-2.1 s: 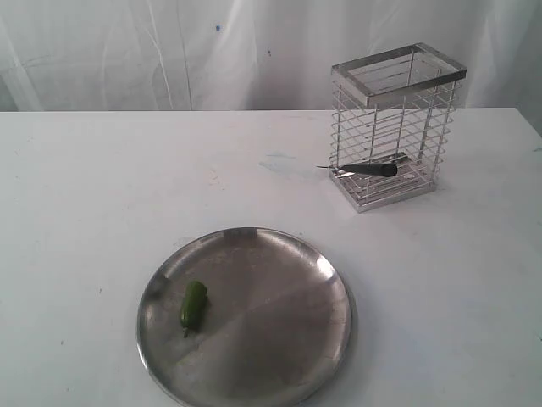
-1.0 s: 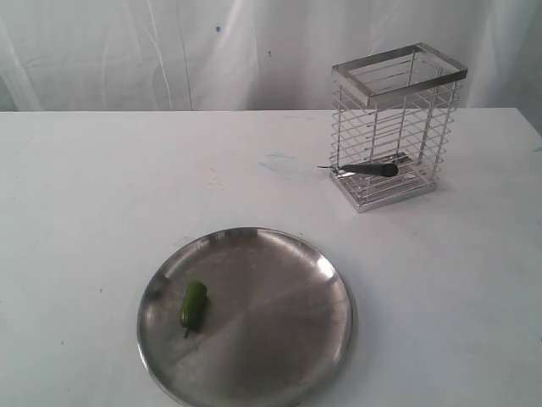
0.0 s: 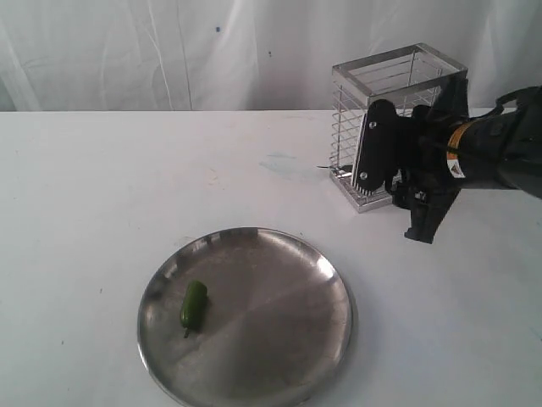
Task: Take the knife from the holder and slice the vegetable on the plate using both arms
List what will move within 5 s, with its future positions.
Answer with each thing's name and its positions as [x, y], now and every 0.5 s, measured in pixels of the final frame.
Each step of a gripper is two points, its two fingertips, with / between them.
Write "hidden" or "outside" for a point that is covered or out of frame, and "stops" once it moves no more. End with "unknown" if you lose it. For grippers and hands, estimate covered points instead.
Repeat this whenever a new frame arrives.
black knife: [364, 170] [368, 163] [373, 156] [377, 149] [388, 153] [392, 148] [394, 137] [393, 125] [391, 110] [375, 166] [325, 187]
wire knife holder: [393, 126] [400, 125] [408, 124] [416, 123] [434, 133] [438, 135] stops
robot's right gripper: [389, 192]/[402, 144] [367, 203]/[378, 158] [369, 180]/[374, 159] [378, 161]/[384, 147] [384, 159]/[394, 148] [388, 158]/[400, 150] [389, 135]/[403, 128] [412, 113]/[427, 106] [422, 86]/[441, 83] [481, 195]/[495, 187] [398, 205]/[411, 196]

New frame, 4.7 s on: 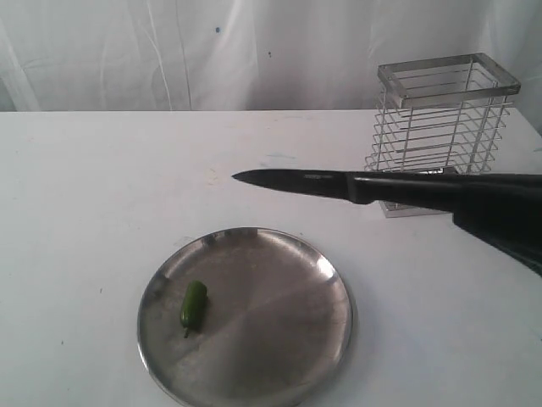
black knife: [364, 187] [306, 187] [264, 161] [233, 115] [247, 132] [214, 174] [210, 201] [252, 232] [277, 276] [270, 293] [266, 293]
robot's left gripper: outside outside [6, 305]/[8, 305] [111, 248]/[115, 248] [179, 211]/[182, 211] [179, 198]/[182, 199] [179, 197]/[183, 198] [180, 219]/[183, 220] [152, 248]/[169, 254] [142, 247]/[165, 253] [141, 247]/[165, 253]
robot's right gripper: [457, 203]/[471, 194] [374, 202]/[387, 193] [321, 157]/[333, 150] [298, 111]/[310, 106] [291, 130]/[304, 126] [246, 197]/[258, 192] [258, 268]/[269, 257] [300, 260]/[313, 250] [332, 318]/[342, 303] [323, 343]/[331, 326] [316, 333]/[325, 319]

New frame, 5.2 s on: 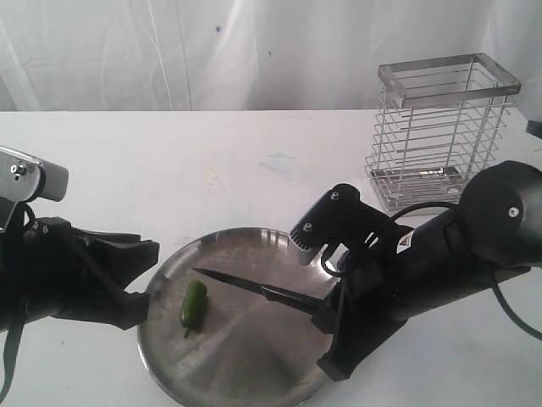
black knife: [267, 292] [257, 300] [257, 298] [255, 299] [254, 301] [251, 301] [247, 294] [238, 291] [229, 302] [236, 309] [236, 311]
robot's left gripper: [141, 247]/[165, 253] [141, 249]/[164, 255] [154, 256]/[177, 260] [165, 258]/[188, 261] [165, 258]/[188, 261] [174, 261]/[185, 263] [207, 240]/[210, 240] [207, 244]/[210, 245] [207, 244]/[210, 245] [207, 247]/[210, 248] [200, 245]/[216, 249]
robot's right gripper: [314, 329]/[323, 314] [306, 339]/[315, 326] [305, 335]/[314, 321] [303, 333]/[312, 319] [301, 337]/[310, 324] [301, 347]/[310, 334] [298, 345]/[307, 333] [257, 348]/[271, 339] [250, 353]/[265, 346] [261, 373]/[275, 365] [258, 376]/[273, 368]

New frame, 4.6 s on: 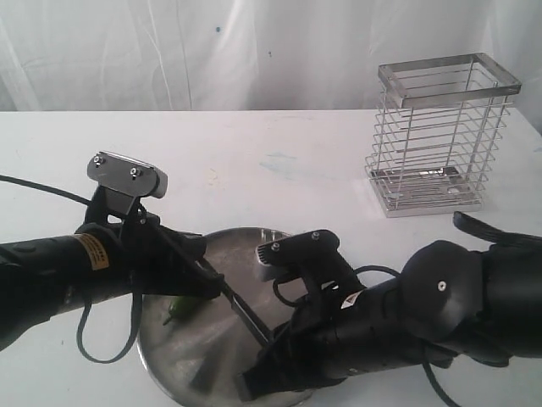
black knife: [238, 304] [235, 313] stops
robot's left gripper: [206, 247]/[211, 249] [200, 245]/[216, 249] [203, 253]/[213, 256] [204, 248]/[207, 248] [204, 267]/[207, 268] [207, 260]/[210, 261] [214, 273]/[217, 274] [197, 230]/[200, 231] [182, 243]/[185, 244] [196, 247]/[198, 248] [207, 238]/[210, 239]
robot's right gripper: [259, 368]/[274, 360] [258, 377]/[273, 369] [259, 387]/[274, 379] [259, 387]/[274, 379] [259, 387]/[274, 379] [259, 387]/[274, 379] [259, 388]/[274, 380] [260, 388]/[275, 380] [260, 388]/[275, 380] [260, 387]/[275, 378] [260, 383]/[275, 375]

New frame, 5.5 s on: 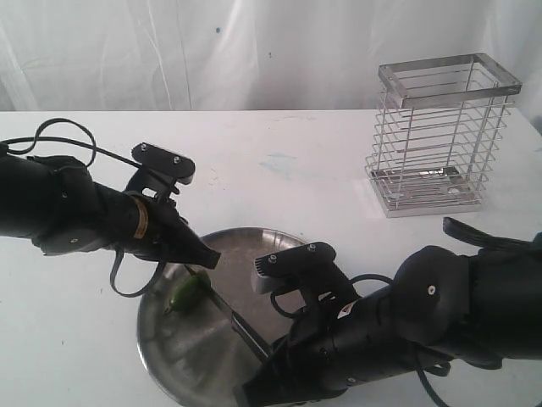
robot's left gripper: [189, 241]/[192, 242] [207, 245]/[209, 246] [199, 254]/[201, 255] [200, 257]/[203, 258] [194, 279]/[196, 279] [201, 231]/[203, 232] [217, 270]/[219, 271] [204, 316]/[207, 317] [221, 263]/[223, 264] [222, 264]/[224, 266] [218, 248]/[220, 249]
robot's right gripper: [260, 383]/[275, 375] [261, 381]/[275, 373] [261, 380]/[275, 372] [261, 380]/[275, 372] [260, 380]/[275, 372] [261, 381]/[276, 373] [262, 380]/[277, 371] [262, 378]/[277, 370] [262, 377]/[277, 370] [266, 393]/[281, 385] [256, 379]/[271, 371]

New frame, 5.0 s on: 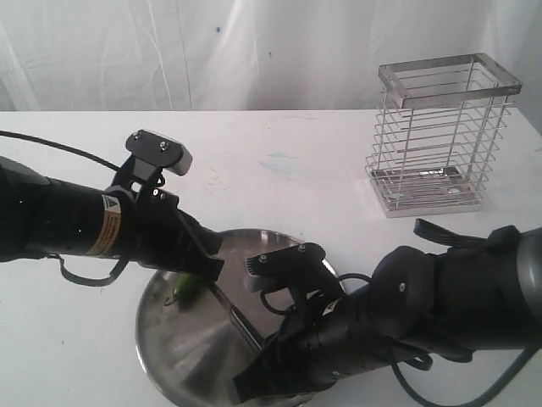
black knife: [233, 311] [232, 313] [232, 315] [233, 315] [235, 315] [239, 311] [242, 309] [242, 309] [242, 309] [243, 309] [243, 302]
small green cucumber: [191, 284] [193, 281] [195, 282] [196, 282] [199, 282] [202, 277] [207, 275] [207, 274] [206, 272] [202, 271] [202, 287]
robot's left gripper: [218, 248]/[220, 249] [196, 285]/[199, 286] [201, 285]/[203, 286] [213, 275]/[216, 276] [209, 290]/[212, 291] [197, 258]/[200, 259] [194, 271]/[200, 274] [190, 273]/[215, 285] [187, 272]/[208, 281] [198, 273]/[219, 282] [192, 299]/[221, 310]
robot's right gripper: [256, 379]/[271, 371] [254, 383]/[269, 375] [255, 384]/[270, 376] [255, 384]/[270, 377] [256, 386]/[270, 378] [262, 379]/[276, 372] [264, 378]/[279, 371] [264, 378]/[279, 371] [264, 385]/[278, 378] [266, 383]/[281, 377] [260, 365]/[275, 359]

